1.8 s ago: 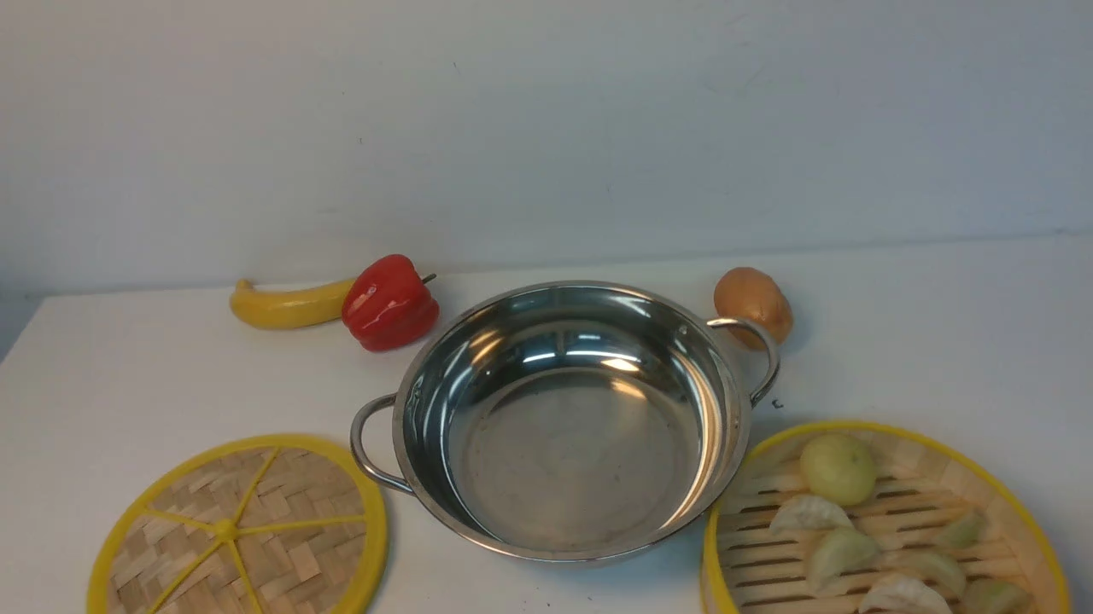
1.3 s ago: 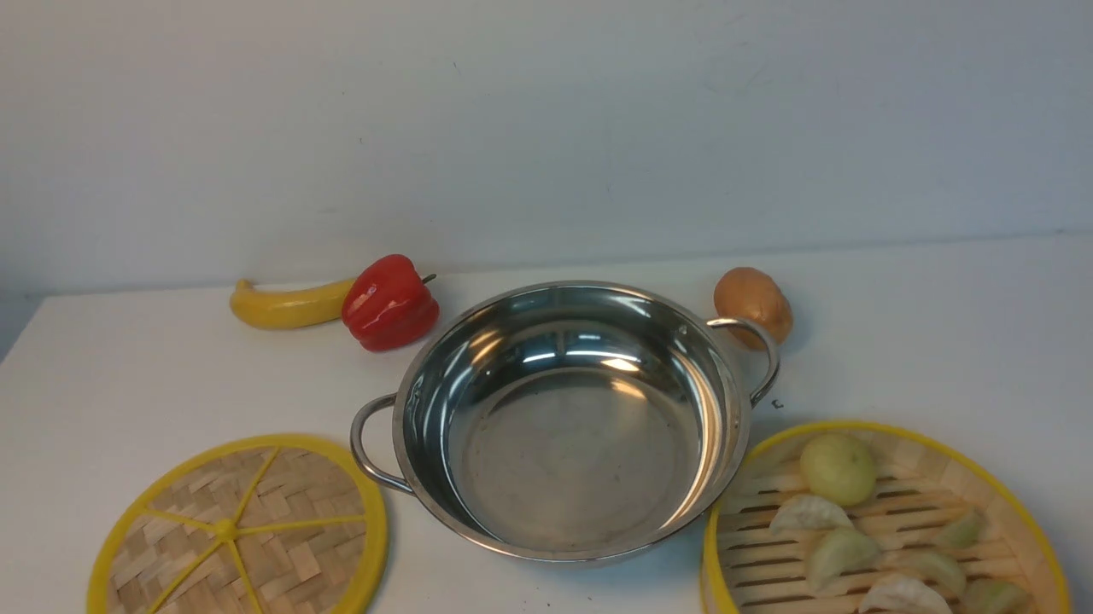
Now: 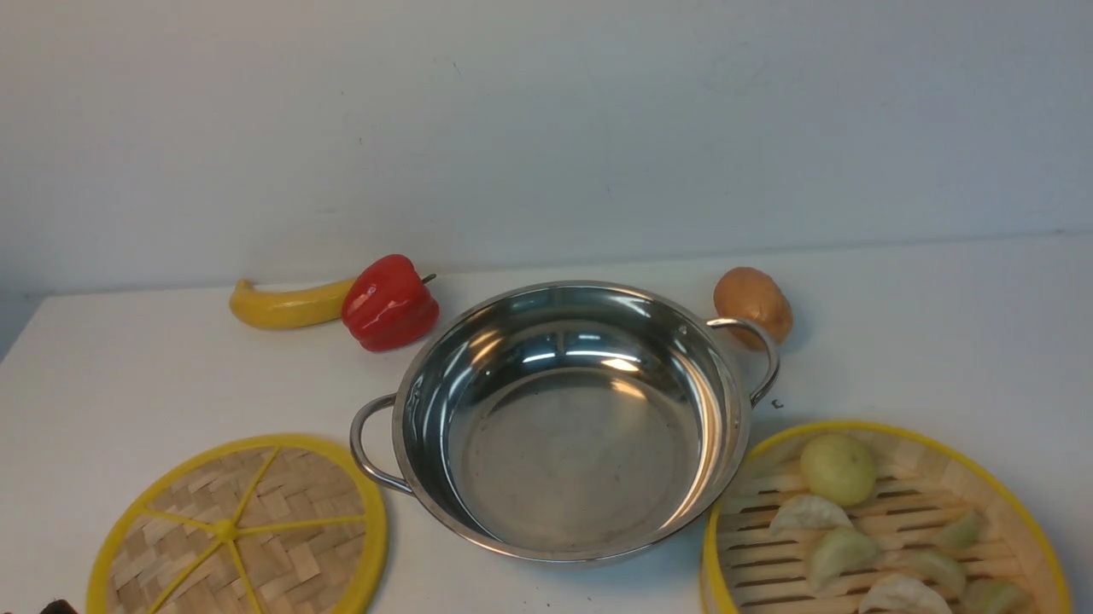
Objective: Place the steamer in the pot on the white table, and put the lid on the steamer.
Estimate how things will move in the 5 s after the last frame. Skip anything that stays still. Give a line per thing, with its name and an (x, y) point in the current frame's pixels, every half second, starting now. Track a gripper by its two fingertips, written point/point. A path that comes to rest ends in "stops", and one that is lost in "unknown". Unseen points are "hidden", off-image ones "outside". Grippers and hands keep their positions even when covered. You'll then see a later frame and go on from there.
bamboo steamer with dumplings: (888, 559) (888, 559) (888, 559) (888, 559) (888, 559) (888, 559) (888, 559) (888, 559) (897, 559) (934, 561) (934, 561)
robot's left gripper: outside (18, 605)/(55, 590) outside outside (76, 584)/(126, 575) (113, 585)/(159, 581) stops
robot's right gripper: outside outside outside outside outside (1068, 539)/outside (1029, 555)/(1068, 557) (1026, 563)/(1054, 564) (1041, 568)/(1061, 568) (1091, 583)/outside (1088, 579)/outside

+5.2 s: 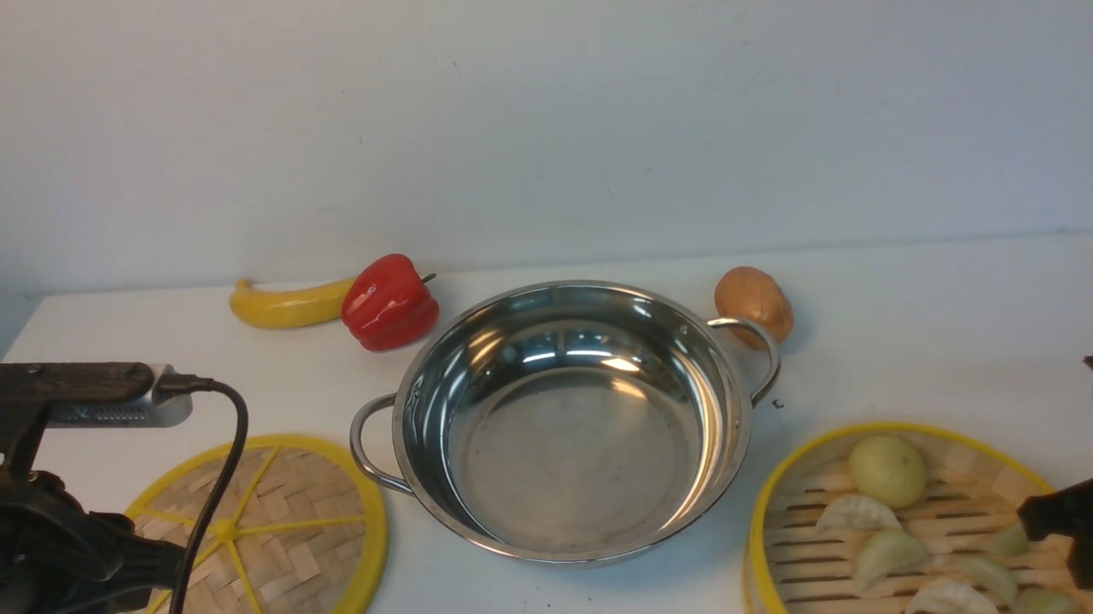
bamboo steamer with dumplings: (934, 561) (953, 516) (973, 472) (947, 411) (859, 345) (665, 322) (569, 365) (570, 397) (562, 414) stops
robot's right gripper: (1088, 579)/outside outside outside outside (1035, 311)/(1047, 310) (776, 256)/(786, 255) (693, 310)/(703, 309) (690, 352)/(699, 350) (672, 364)/(680, 362) (659, 354)/(667, 352) (662, 363)/(671, 360)

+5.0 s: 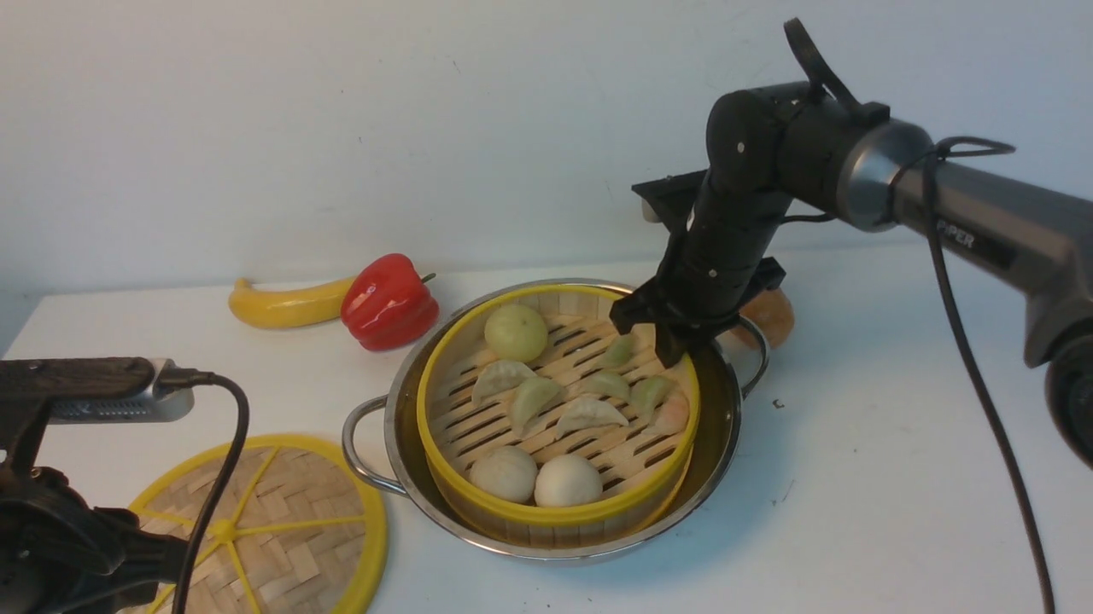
yellow-rimmed woven lid: (237, 544) (237, 544) (237, 544) (237, 544) (237, 544) (240, 543) (156, 501) (323, 351) (514, 326) (540, 360) (552, 386)
robot's left gripper: (120, 577)/(166, 572) (120, 575)/(166, 570) (132, 495)/(184, 489) (184, 482)/(254, 473) (205, 521)/(271, 511) (234, 529)/(255, 526) (153, 490)/(174, 488) (275, 290)/(296, 291) (515, 281)/(531, 289) (542, 315)/(558, 324) (554, 332)/(569, 341)
robot's right gripper: (662, 363)/(671, 360) (639, 357)/(675, 348) (716, 133)/(764, 126) outside outside outside outside outside outside stops

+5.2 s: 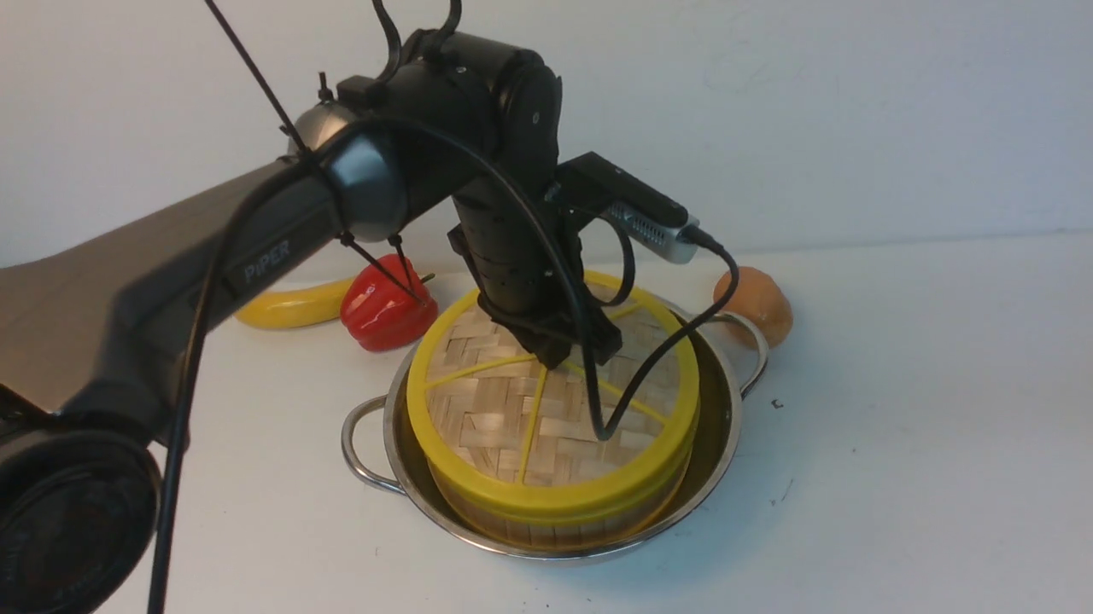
robot's left gripper: (558, 347)/(572, 356) (566, 348)/(580, 357) (566, 355)/(580, 364) (571, 359)/(585, 368) (569, 358)/(587, 370) (544, 346)/(591, 379) (516, 209)/(565, 241) (221, 76)/(221, 76) (101, 412)/(104, 413) outside outside

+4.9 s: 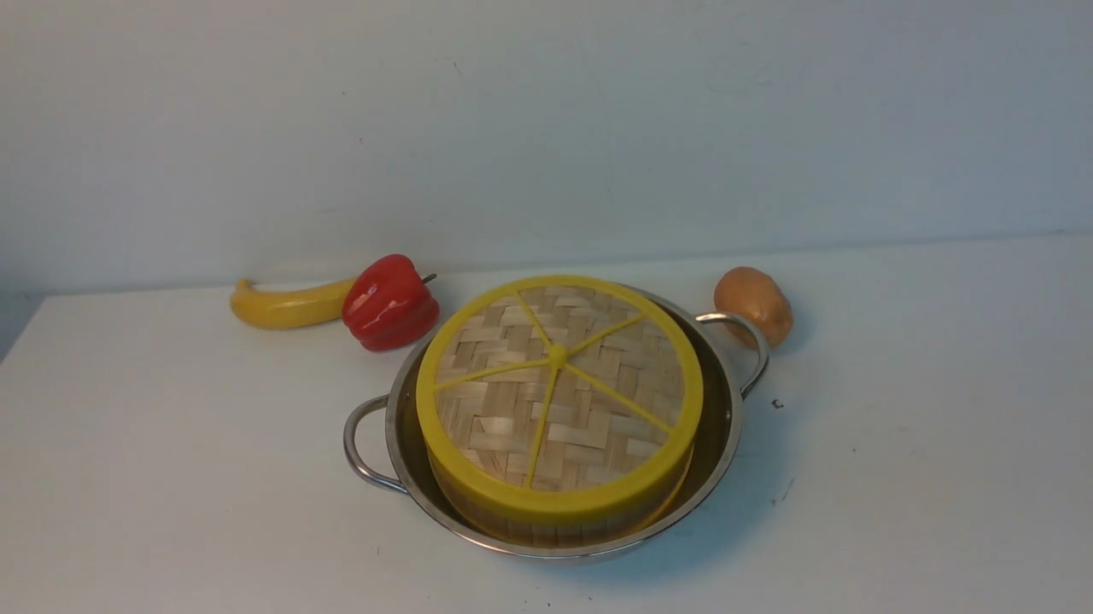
robot's left gripper: outside outside (25, 571)/(39, 573) (26, 565)/(47, 568) (23, 565)/(51, 568) (20, 565)/(54, 569) (17, 565)/(58, 569) stops

